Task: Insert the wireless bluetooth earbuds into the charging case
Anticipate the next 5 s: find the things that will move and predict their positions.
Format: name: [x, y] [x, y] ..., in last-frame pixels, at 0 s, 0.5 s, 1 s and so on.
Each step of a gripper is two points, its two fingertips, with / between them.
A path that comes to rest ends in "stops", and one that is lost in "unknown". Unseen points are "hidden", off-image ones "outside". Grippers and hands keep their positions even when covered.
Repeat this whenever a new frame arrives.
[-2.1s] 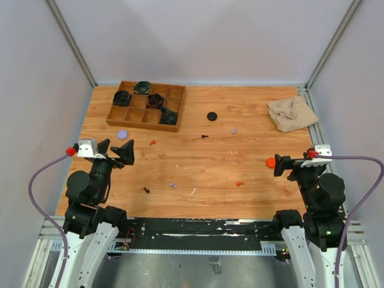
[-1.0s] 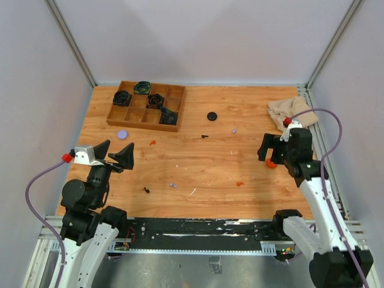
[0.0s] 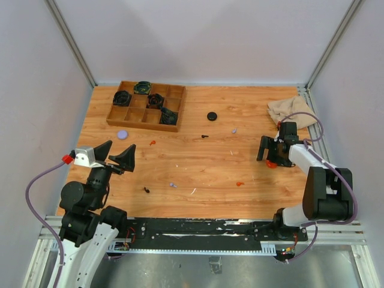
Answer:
orange charging case: [271, 163] hidden [265, 158] [265, 158] [265, 158] [265, 158] hidden hidden [206, 158] [201, 157] [200, 157]
robot's left gripper: [112, 141]/[134, 143] [113, 141]/[135, 144] [115, 141]/[137, 144] [116, 141]/[137, 144] [118, 141]/[139, 145] [128, 139]/[148, 147] [150, 141]/[166, 148] [169, 149]/[181, 153] [186, 154]/[196, 156] [192, 154]/[199, 156] [195, 155]/[200, 156]
robot's right gripper: [258, 159]/[277, 164] [246, 162]/[264, 164] [251, 154]/[271, 153] [256, 160]/[271, 159] [259, 158]/[271, 158] [256, 157]/[266, 156] [240, 156]/[250, 153] [218, 161]/[227, 156] [201, 163]/[209, 154] [196, 162]/[202, 152] [194, 162]/[200, 151]

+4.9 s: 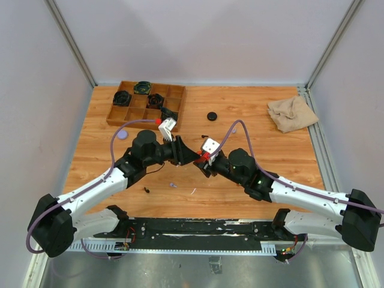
robot's left gripper: [195, 155]/[200, 156] [197, 154]/[199, 155] [195, 148]/[197, 151] [196, 152]/[198, 156] [198, 155]/[199, 159] [198, 155]/[199, 160] [198, 155]/[198, 159] [198, 154]/[199, 159] [193, 145]/[197, 162] [192, 143]/[198, 160] [189, 139]/[197, 155]
robot's right gripper: [194, 162]/[200, 151] [193, 164]/[201, 150] [201, 163]/[210, 144] [201, 169]/[205, 147] [198, 166]/[198, 155] [198, 163]/[198, 156] stops

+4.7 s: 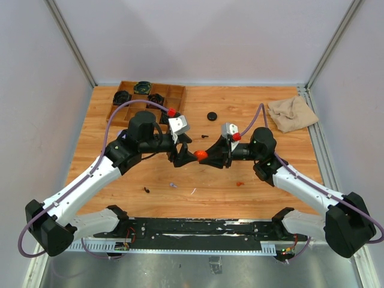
orange charging case: [201, 155] [201, 155] [205, 153] [211, 151] [215, 151] [215, 151] [215, 151] [216, 151] [215, 150] [214, 149] [212, 145]
orange earbud: hidden hidden hidden hidden [152, 143] [152, 143] [152, 143] [153, 144] [159, 142] [170, 140] [183, 139]
robot's left gripper: [191, 142]/[198, 158] [187, 134]/[196, 149] [177, 124]/[191, 138] [157, 129]/[173, 133] [151, 136]/[162, 137] [150, 139]/[159, 140] [151, 141]/[157, 142] [153, 142]/[156, 142] [157, 143]/[160, 143] [172, 135]/[175, 135] [185, 132]/[187, 132]
robot's right gripper: [199, 162]/[199, 157] [200, 163]/[200, 158] [204, 159]/[204, 155] [212, 159]/[214, 154] [214, 157]/[216, 152] [214, 157]/[216, 152] [214, 157]/[216, 152] [214, 157]/[216, 153] [214, 157]/[216, 152] [212, 155]/[214, 151] [210, 152]/[212, 147]

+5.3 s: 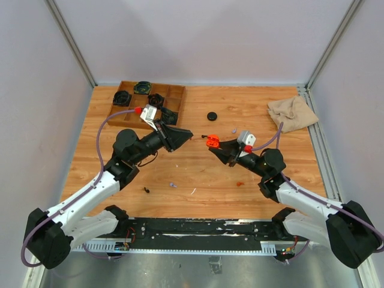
orange earbud: [191, 139] [201, 139] [207, 139] [209, 140] [209, 140] [209, 140] [209, 140] [209, 140] [209, 140] [208, 141] [204, 141]
robot's left gripper: [190, 132]/[192, 133] [200, 133]/[201, 134] [207, 134]/[208, 135] [209, 135]/[210, 136] [207, 135]/[209, 136] [207, 136]/[209, 138] [203, 137]/[207, 141] [200, 138]/[207, 143] [194, 133]/[203, 138] [194, 133]/[203, 139] [195, 141]/[200, 150]
robot's right gripper: [209, 147]/[212, 143] [207, 145]/[210, 141] [207, 145]/[210, 140] [206, 146]/[208, 142] [206, 146]/[208, 141] [206, 146]/[208, 141] [206, 145]/[209, 141] [206, 145]/[209, 140] [206, 145]/[209, 141] [206, 146]/[208, 142] [202, 147]/[204, 142]

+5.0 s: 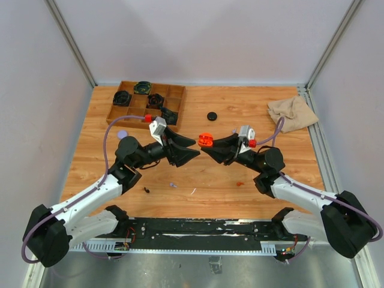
orange charging case: [205, 140] [203, 141] [200, 142] [200, 140] [199, 141] [199, 143] [198, 143] [197, 143] [196, 144] [193, 146] [190, 150]
orange earbud: [203, 141] [201, 142] [199, 143] [198, 142] [197, 143] [197, 144] [197, 145] [195, 145] [194, 146] [191, 148] [188, 152]
robot's left gripper: [195, 142]/[199, 151] [195, 142]/[197, 149] [196, 143]/[197, 149] [196, 143]/[197, 148] [196, 144]/[196, 148] [195, 146]/[196, 150] [195, 146]/[196, 151] [196, 147]/[196, 152] [194, 148]/[195, 152] [191, 148]/[192, 152] [187, 153]/[189, 157]
robot's right gripper: [202, 147]/[203, 143] [198, 149]/[199, 144] [197, 150]/[197, 145] [196, 149]/[197, 144] [195, 150]/[196, 145] [199, 149]/[199, 143] [199, 150]/[200, 145] [197, 150]/[197, 145] [197, 151]/[197, 145] [199, 156]/[201, 144] [214, 162]/[221, 154]

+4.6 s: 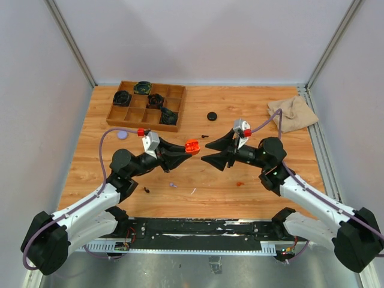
robot's right gripper: [202, 157]/[205, 145] [219, 168]/[228, 161] [231, 182]/[241, 177] [234, 186]/[243, 182] [234, 188]/[241, 185] [230, 187]/[237, 183] [232, 185]/[236, 183] [232, 185]/[234, 183] [227, 170]/[230, 169] [214, 154]/[216, 152] [196, 146]/[198, 143]

